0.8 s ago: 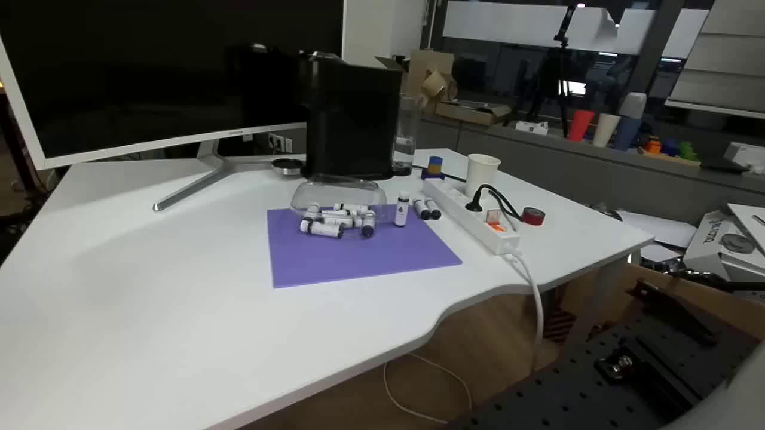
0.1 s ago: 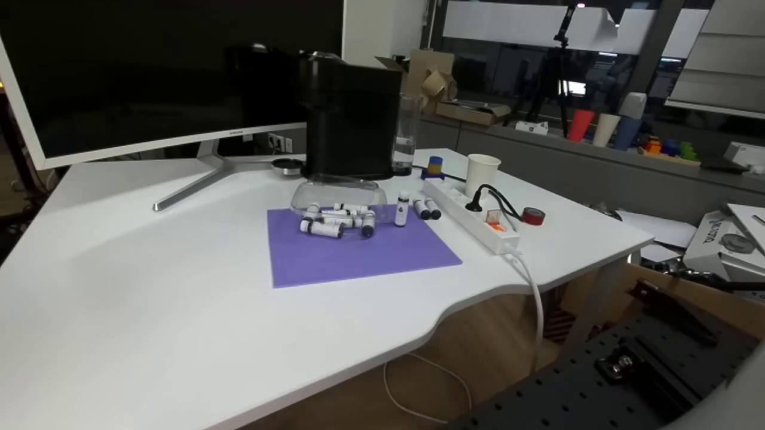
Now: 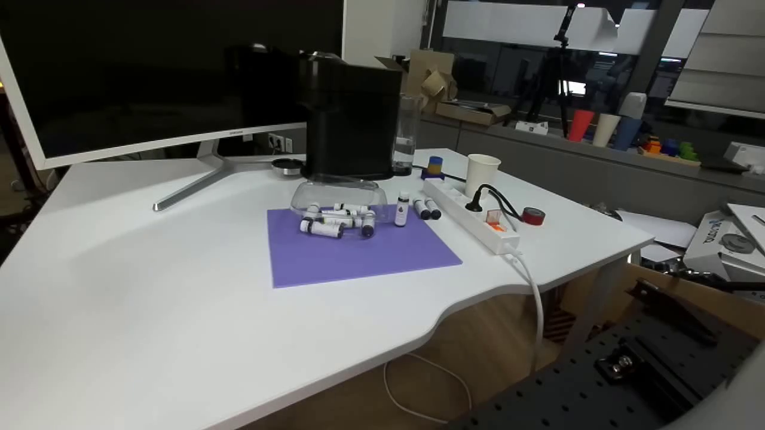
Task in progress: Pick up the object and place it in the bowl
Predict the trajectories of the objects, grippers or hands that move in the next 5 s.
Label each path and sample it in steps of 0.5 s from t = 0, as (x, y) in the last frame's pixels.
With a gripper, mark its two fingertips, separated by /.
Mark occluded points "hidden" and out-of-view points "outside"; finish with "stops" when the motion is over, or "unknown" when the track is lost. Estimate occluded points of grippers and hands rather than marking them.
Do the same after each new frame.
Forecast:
black robot gripper: outside outside outside (412, 86)/(456, 81) (418, 107)/(459, 99) (422, 127)/(462, 118) (413, 156)/(449, 146) (401, 178)/(435, 168) (395, 193)/(422, 184) (397, 199)/(412, 193) (392, 194)/(402, 190)

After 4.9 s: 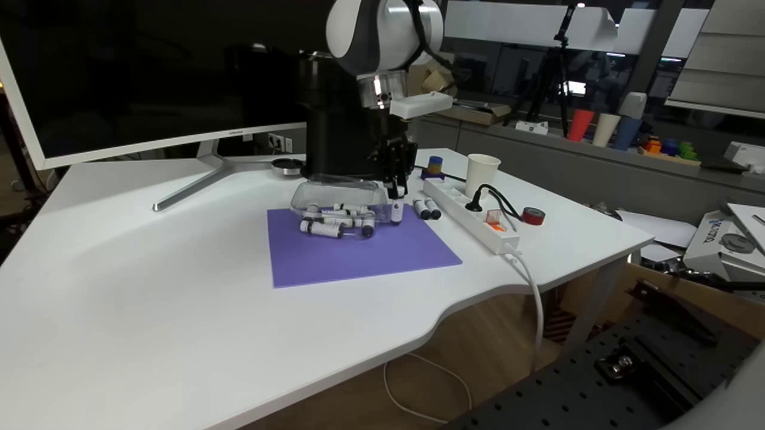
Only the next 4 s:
small white bottle with white cap: (397, 205) (384, 177) (375, 171) (367, 176) (359, 181) (350, 191) (346, 206) (348, 218) (348, 220)
black robot gripper: (393, 198)/(404, 193) (381, 169)/(391, 164) (371, 163)/(382, 158) (363, 168)/(374, 164) (355, 174)/(366, 169) (345, 184)/(356, 179) (337, 193)/(351, 187) (331, 191)/(357, 182) (325, 185)/(362, 174)

